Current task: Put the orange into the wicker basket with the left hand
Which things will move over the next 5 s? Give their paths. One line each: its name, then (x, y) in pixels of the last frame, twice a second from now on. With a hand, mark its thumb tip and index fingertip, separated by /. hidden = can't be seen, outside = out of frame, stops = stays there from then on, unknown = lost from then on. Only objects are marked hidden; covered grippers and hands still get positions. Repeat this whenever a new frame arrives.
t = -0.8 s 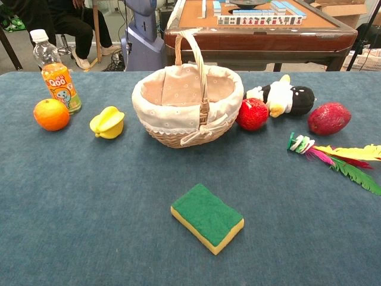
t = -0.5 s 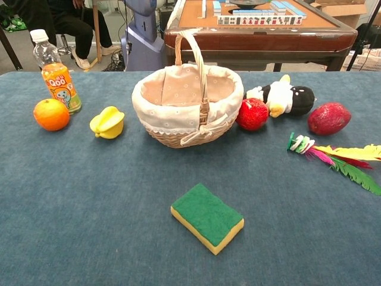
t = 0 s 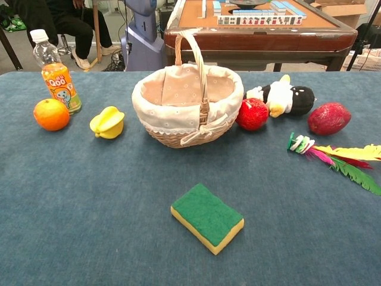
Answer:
orange: (52, 114) (52, 114) (52, 114) (52, 114) (52, 114) (48, 115) (50, 93) (90, 54) (129, 58) (152, 73) (175, 88)
left robot hand: outside outside (28, 129)/(41, 82) (41, 128)/(47, 88) (48, 127)/(51, 96) (46, 126)/(47, 98) (46, 107)/(49, 73) (85, 71)/(87, 32) (125, 74)/(126, 36) (143, 82)/(145, 39) (114, 88)/(119, 39)

